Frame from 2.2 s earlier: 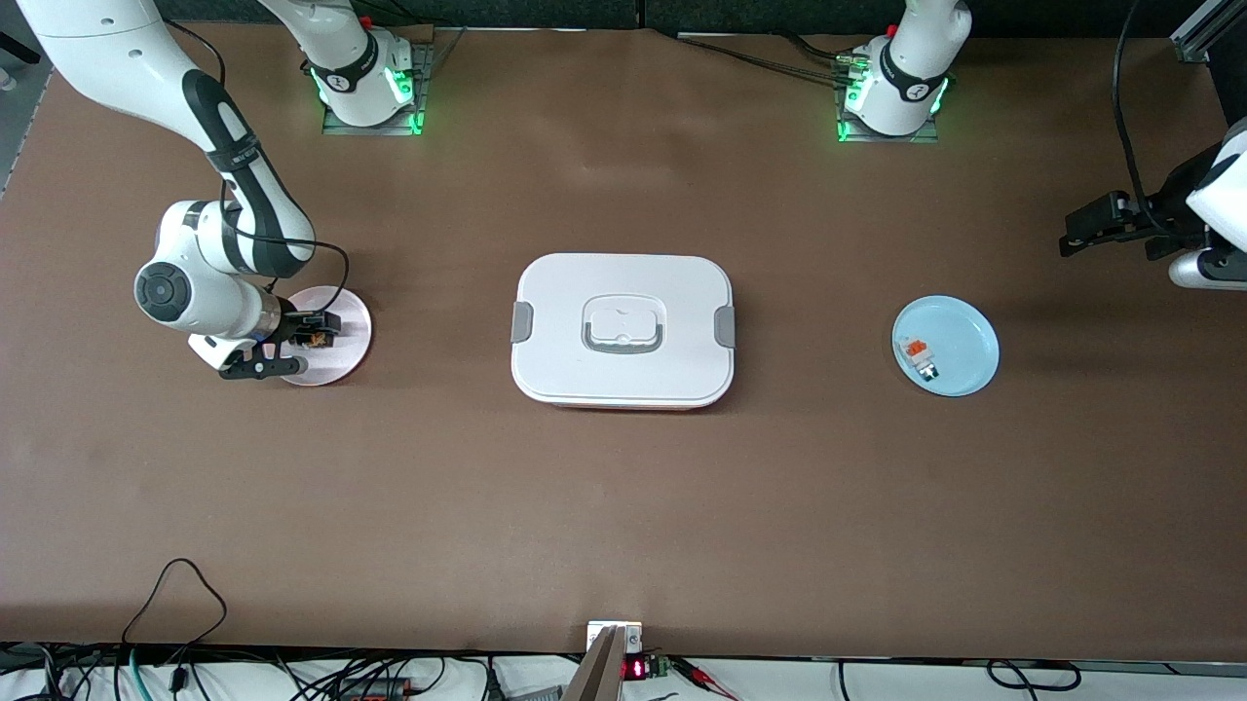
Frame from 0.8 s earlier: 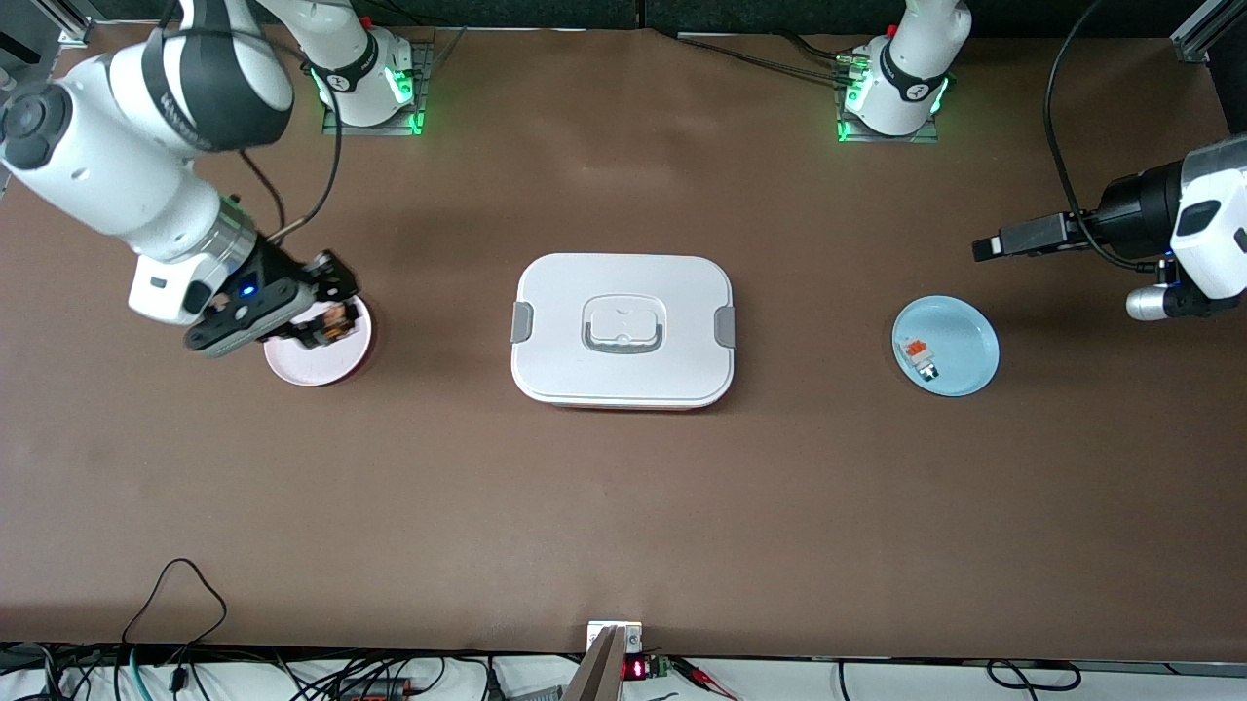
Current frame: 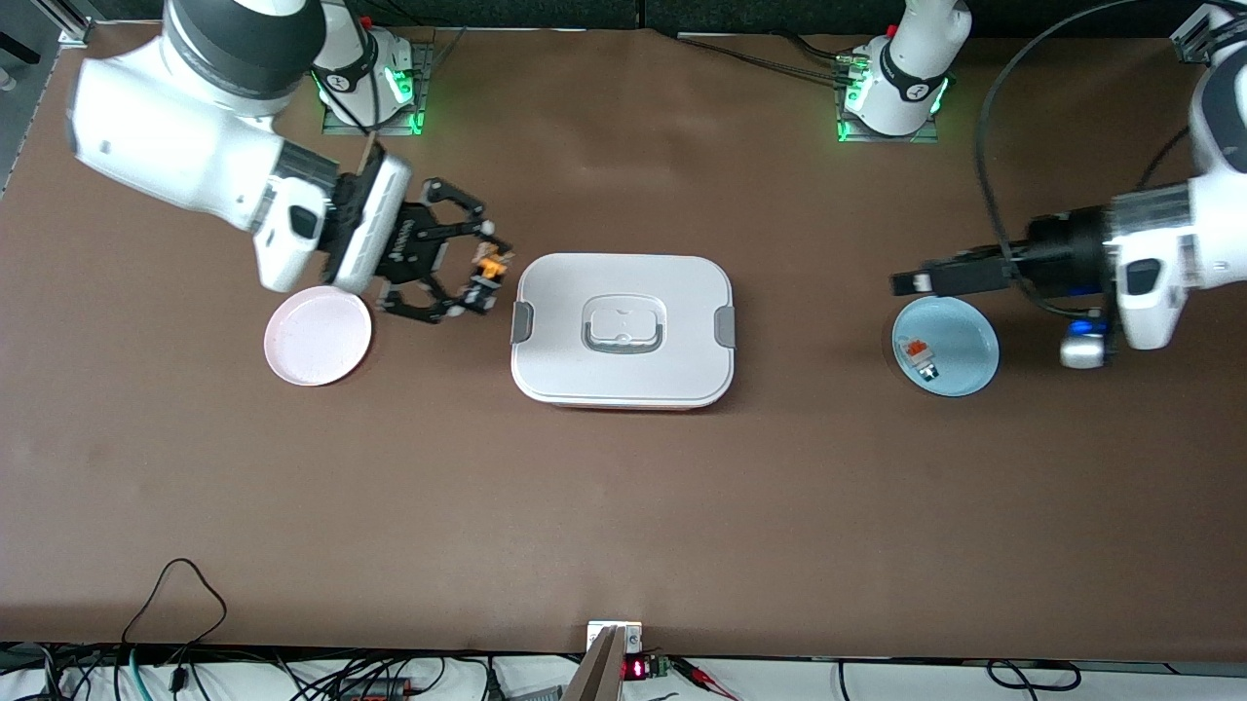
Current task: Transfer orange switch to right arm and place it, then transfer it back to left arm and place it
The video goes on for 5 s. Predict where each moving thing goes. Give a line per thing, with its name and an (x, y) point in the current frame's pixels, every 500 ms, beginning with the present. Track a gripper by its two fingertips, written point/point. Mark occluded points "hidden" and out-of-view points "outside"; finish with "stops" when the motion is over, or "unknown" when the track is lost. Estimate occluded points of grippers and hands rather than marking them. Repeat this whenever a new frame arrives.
orange and black switch: (485, 278) (609, 240) (668, 227) (679, 228) (680, 230) (680, 230) (679, 232) (678, 234) (679, 234) (680, 234) (692, 243)
robot's left gripper: (883, 285)/(911, 272) (750, 298)/(778, 278) (672, 273)/(708, 258) (695, 249)/(731, 243) (713, 212)/(749, 215) (642, 204)/(684, 210) (652, 217)/(687, 220) (654, 217)/(677, 221) (653, 217)/(676, 221) (654, 218)/(677, 221) (666, 228)/(687, 230)
robot's right gripper: (489, 309)/(510, 254) (620, 270)/(626, 209) (684, 269)/(689, 209) (703, 248)/(705, 188) (691, 266)/(696, 205) (691, 266)/(696, 205) (689, 269)/(695, 208) (690, 269)/(696, 208) (686, 274)/(692, 202) (683, 276)/(691, 196) (661, 299)/(672, 221)

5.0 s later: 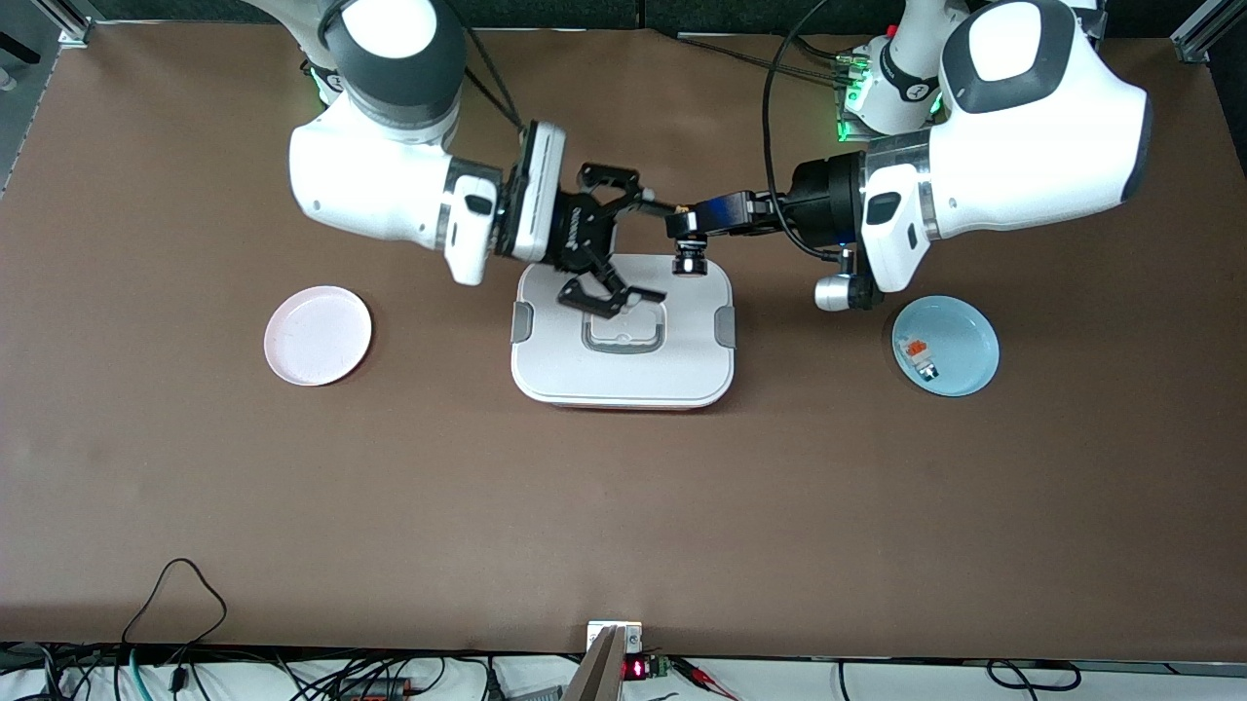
orange and black switch: (690, 241) (800, 306) (976, 326) (1021, 342) (1023, 353) (986, 350) (963, 350) stops
robot's left gripper: (665, 228)/(687, 229) (783, 300)/(801, 291) (965, 329)/(985, 307) (1016, 353)/(1027, 322) (1012, 370)/(1010, 341) (979, 367)/(974, 340) (956, 363)/(951, 335) (965, 382)/(964, 331) (1009, 359)/(1037, 310) (1027, 291)/(1083, 261) (1096, 224)/(1169, 210)
robot's right gripper: (663, 297)/(673, 219) (561, 366)/(577, 292) (507, 357)/(518, 287) (438, 342)/(463, 279) (321, 319)/(372, 288) (154, 284)/(234, 276) (53, 275)/(139, 281) (66, 267)/(148, 271) (71, 240)/(149, 245) (67, 238)/(145, 243) (61, 231)/(140, 236)

